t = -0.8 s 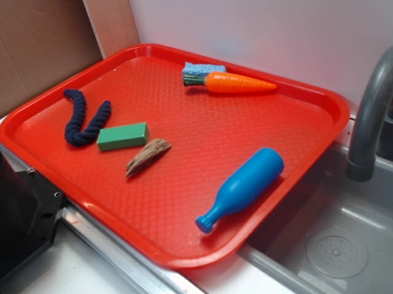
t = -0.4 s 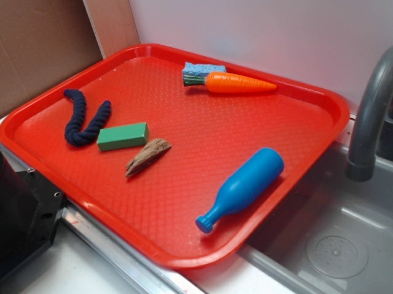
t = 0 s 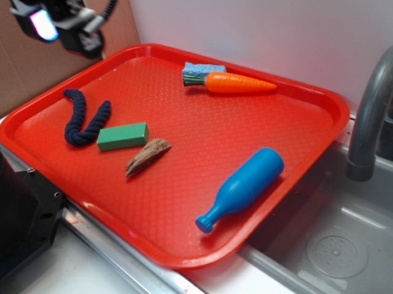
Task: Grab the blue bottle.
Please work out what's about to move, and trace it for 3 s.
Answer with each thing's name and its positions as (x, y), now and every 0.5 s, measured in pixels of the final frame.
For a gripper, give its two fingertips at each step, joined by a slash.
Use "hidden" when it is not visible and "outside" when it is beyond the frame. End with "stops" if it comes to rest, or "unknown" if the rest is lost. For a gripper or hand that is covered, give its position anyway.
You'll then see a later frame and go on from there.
blue plastic bottle: (246, 186) (246, 186) (246, 186) (236, 182) (196, 175) (150, 103) (104, 31)
robot's right gripper: (60, 38)/(95, 48) (179, 106)/(217, 123) (220, 156)/(257, 186) (232, 163)/(268, 193) (195, 162)/(221, 184) (144, 125)/(167, 145) (112, 9)/(139, 17)

